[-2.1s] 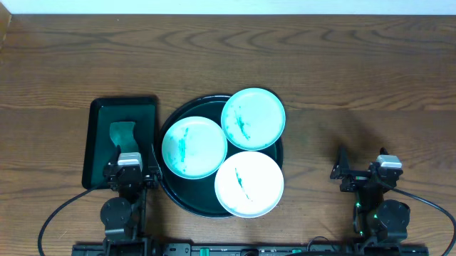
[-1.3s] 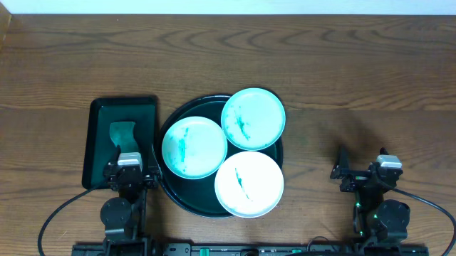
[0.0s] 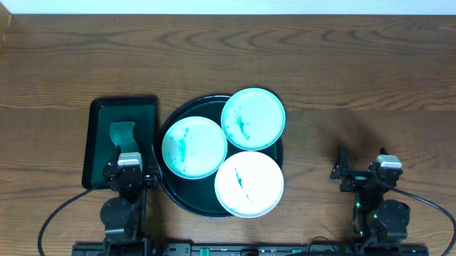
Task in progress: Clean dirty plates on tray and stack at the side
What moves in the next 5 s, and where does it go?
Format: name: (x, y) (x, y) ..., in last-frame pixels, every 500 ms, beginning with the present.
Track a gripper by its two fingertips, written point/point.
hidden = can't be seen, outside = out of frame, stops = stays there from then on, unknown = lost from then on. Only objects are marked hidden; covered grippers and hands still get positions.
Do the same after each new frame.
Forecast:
robot's left gripper: (122, 147)/(150, 146) (122, 147)/(151, 146) (124, 147)/(153, 146) (129, 129)/(158, 132) (135, 116)/(163, 116) (139, 113)/(166, 112) (114, 117)/(142, 109) (112, 122)/(140, 113) (113, 122)/(140, 113) (108, 119)/(135, 110) (122, 130)/(141, 124)
robot's right gripper: (341, 146)/(380, 149) (341, 146)/(380, 149) (336, 146)/(375, 146) (339, 127)/(380, 124) (322, 107)/(358, 107) (302, 102)/(324, 105) (235, 107)/(251, 107) (220, 139)/(230, 138) (222, 145)/(229, 145) (224, 143)/(224, 143) (224, 143)/(224, 143)

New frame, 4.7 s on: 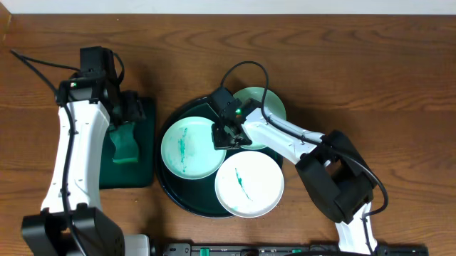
green sponge: (125, 142) (125, 142) (125, 142) (128, 143) (141, 142) (162, 139) (176, 138) (180, 146) (183, 150) (190, 145) (196, 139)
robot's left gripper: (109, 121)/(136, 113) (119, 137)/(136, 131) (115, 145)/(132, 139) (127, 144)/(129, 143) (125, 131)/(127, 130) (161, 127)/(163, 126) (175, 141)/(177, 140) (201, 148)/(203, 148) (172, 155)/(173, 155) (200, 141)/(202, 140) (187, 140)/(189, 140)

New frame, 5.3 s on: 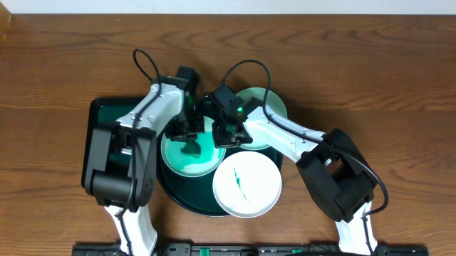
green sponge: (191, 139) (182, 110) (158, 97) (154, 101) (152, 102) stops
mint green plate: (193, 146) (193, 146) (195, 139) (201, 126) (209, 110) (215, 108) (244, 110) (324, 88) (326, 107) (327, 125) (328, 129)
robot's left gripper: (192, 142)/(194, 141) (177, 104)/(179, 103) (148, 95)/(150, 95) (145, 98)/(147, 97) stops
robot's right gripper: (224, 142)/(224, 142) (223, 142)/(223, 142) (218, 129)/(218, 129) (230, 118)/(230, 118) (235, 110)/(235, 110) (238, 109)/(238, 109) (262, 96)/(262, 96) (374, 95)/(374, 95) (361, 133)/(361, 133) (346, 144)/(355, 149) (297, 141)/(313, 144)

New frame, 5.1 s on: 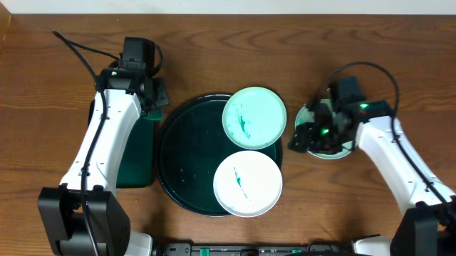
green sponge: (152, 105) (152, 105) (152, 105) (158, 113) (166, 125) (180, 143) (194, 158) (199, 159) (193, 153) (198, 142) (193, 133)
white plate: (247, 183) (247, 183) (244, 183) (219, 169) (204, 160) (202, 159) (200, 158) stops
robot's left gripper: (147, 101)/(149, 100) (147, 102)/(149, 101) (147, 102)/(149, 102) (149, 103)/(151, 103) (162, 121)/(164, 120) (185, 147)/(187, 146) (198, 156)/(200, 155) (189, 162)/(191, 161) (199, 152)/(201, 152) (184, 136)/(186, 136) (182, 126)/(183, 126)
robot's right gripper: (289, 147)/(306, 149) (271, 171)/(284, 171) (275, 176)/(275, 176) (241, 157)/(241, 157) (233, 153)/(233, 153) stops

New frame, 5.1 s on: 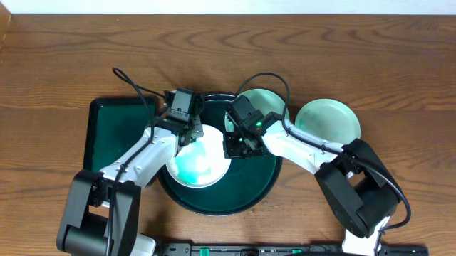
green sponge: (192, 131) (195, 144) (197, 160) (187, 161) (195, 161) (193, 154) (173, 138) (156, 126) stops
robot's left gripper: (184, 125)/(186, 125) (192, 144)/(194, 144) (192, 164)/(194, 164) (187, 155)/(189, 155) (190, 166)/(191, 166) (197, 149)/(199, 149) (173, 129)/(176, 128) (148, 124)/(150, 123) stops
robot's right gripper: (229, 153)/(229, 153) (229, 153)/(229, 153) (229, 153)/(229, 153) (229, 153)/(229, 153) (229, 153)/(229, 153) (229, 153)/(229, 153) (228, 153)/(228, 153) (234, 138)/(234, 138) (236, 131)/(237, 131) (224, 153)/(233, 151) (225, 149)/(225, 149)

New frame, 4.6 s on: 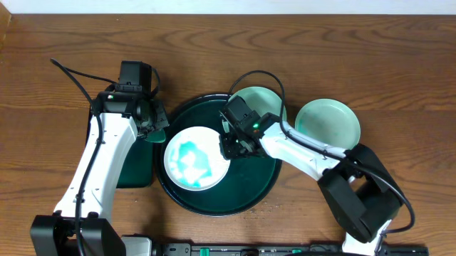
white plate: (197, 159) (195, 158) (210, 144) (217, 130) (221, 111) (221, 118) (257, 112) (327, 122) (330, 127) stops
robot's right gripper: (221, 150)/(231, 149) (224, 149)/(224, 149) (236, 131)/(236, 131) (242, 124)/(242, 124) (249, 112)/(249, 112) (234, 131)/(234, 131) (314, 97)/(314, 97) (378, 128)/(378, 128) (353, 130)/(361, 136) (302, 90)/(319, 92) (275, 111)/(279, 111)

